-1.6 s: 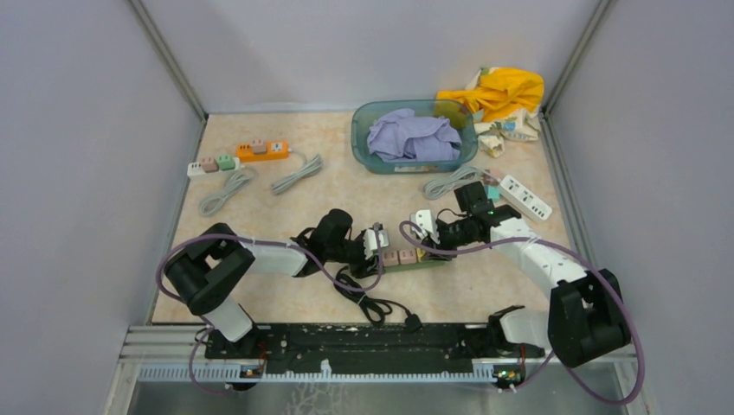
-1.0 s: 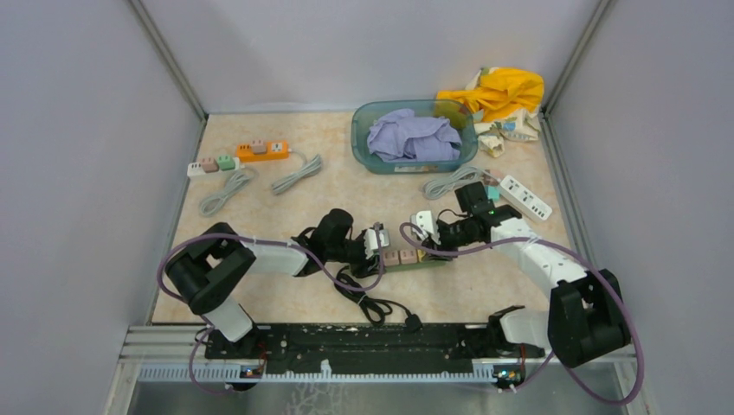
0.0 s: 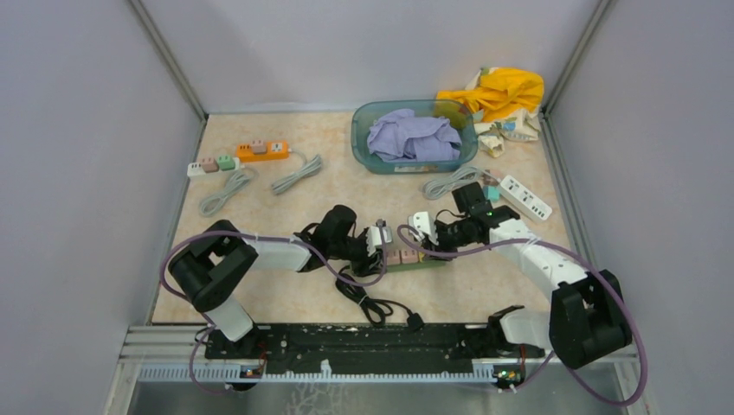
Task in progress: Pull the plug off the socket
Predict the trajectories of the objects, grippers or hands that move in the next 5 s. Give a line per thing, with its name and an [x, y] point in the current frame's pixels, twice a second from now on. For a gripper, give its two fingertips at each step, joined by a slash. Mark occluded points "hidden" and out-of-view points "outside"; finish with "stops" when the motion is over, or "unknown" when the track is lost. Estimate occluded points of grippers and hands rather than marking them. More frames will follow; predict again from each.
yellow cube plug: [425, 253] [428, 253] [427, 253] [427, 252] [426, 251] [425, 248] [427, 237] [437, 219] [446, 210] hidden hidden
robot's left gripper: [384, 256]/[386, 271] [386, 255]/[388, 270] [386, 255]/[388, 270] [384, 257]/[386, 272] [384, 256]/[387, 271] [381, 257]/[384, 271] [381, 256]/[385, 271] [374, 247]/[383, 274] [359, 216]/[375, 245] [328, 204]/[352, 229] [313, 207]/[338, 232]
robot's right gripper: [420, 257]/[419, 249] [423, 258]/[422, 249] [424, 255]/[423, 247] [420, 258]/[419, 250] [421, 257]/[420, 249] [420, 248]/[420, 239] [424, 239]/[424, 230] [431, 222]/[434, 214] [441, 211]/[445, 204] [459, 186]/[465, 182] [469, 180]/[476, 178]

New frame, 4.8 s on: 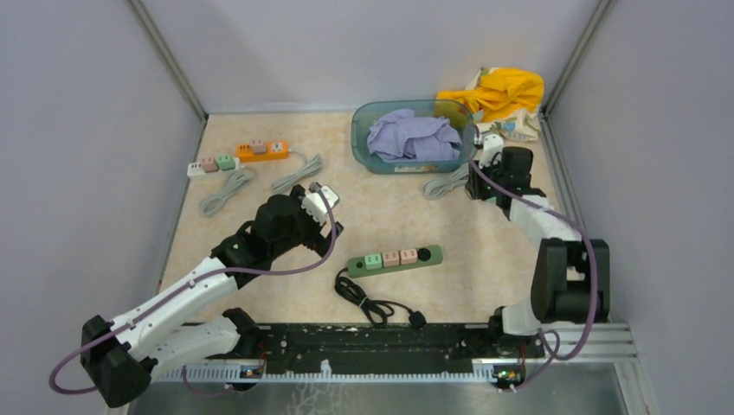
robot's right gripper: [468, 185]/[475, 183] [464, 186]/[481, 182] [460, 174]/[480, 166] [443, 181]/[458, 169] [427, 193]/[436, 176] [416, 227]/[420, 206] [416, 232]/[419, 209] [415, 239]/[416, 215] [412, 244]/[413, 220] [412, 251]/[411, 226] [407, 264]/[402, 243]

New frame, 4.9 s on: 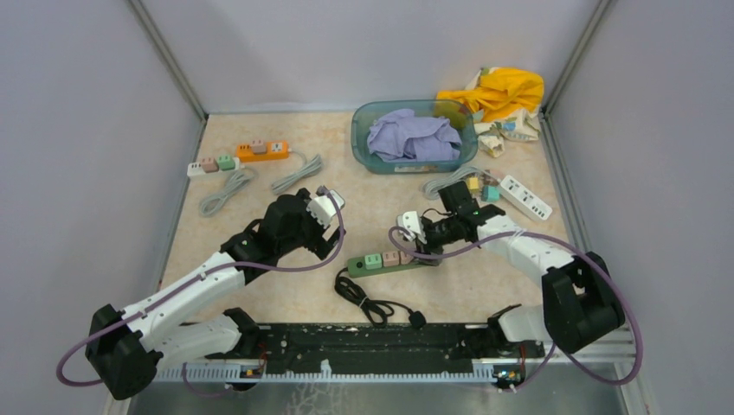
robot's left gripper: [313, 212]/[337, 236] [313, 212]/[337, 236] [316, 213]/[339, 238] [335, 207]/[356, 233] [349, 234]/[363, 259] [358, 242]/[369, 264] [385, 246]/[391, 267] [391, 253]/[394, 266] [393, 257]/[395, 266] stops
robot's right gripper: [407, 263]/[403, 240] [403, 263]/[401, 254] stops

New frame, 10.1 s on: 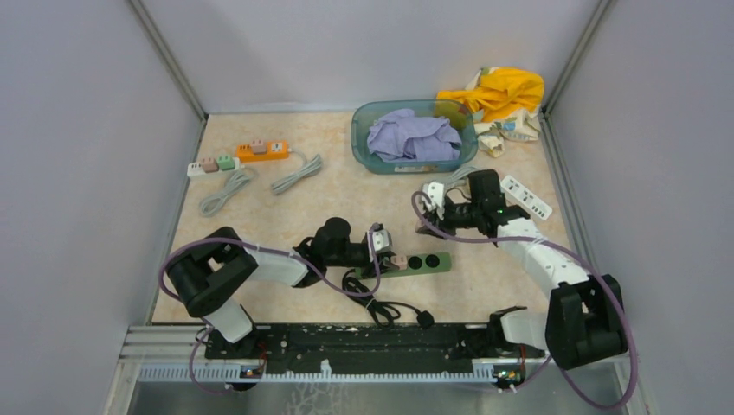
pink cube plug: [427, 225] hidden hidden hidden hidden [463, 188] [463, 188] [463, 188] hidden [463, 188] [463, 189]
robot's left gripper: [396, 258]/[398, 267] [396, 257]/[398, 265] [396, 257]/[398, 265] [392, 257]/[396, 268] [385, 248]/[395, 271] [374, 237]/[387, 263] [356, 243]/[371, 271] [355, 247]/[369, 274] [353, 250]/[368, 277] [352, 254]/[366, 281] [354, 256]/[367, 283]
robot's right gripper: [417, 229]/[419, 221] [450, 193]/[457, 189] [459, 193]/[475, 189] [456, 187]/[473, 181] [432, 204]/[444, 191] [422, 220]/[428, 203] [418, 232]/[422, 212] [415, 247]/[416, 221] [407, 266]/[402, 240] [404, 282]/[395, 255] [398, 280]/[391, 259]

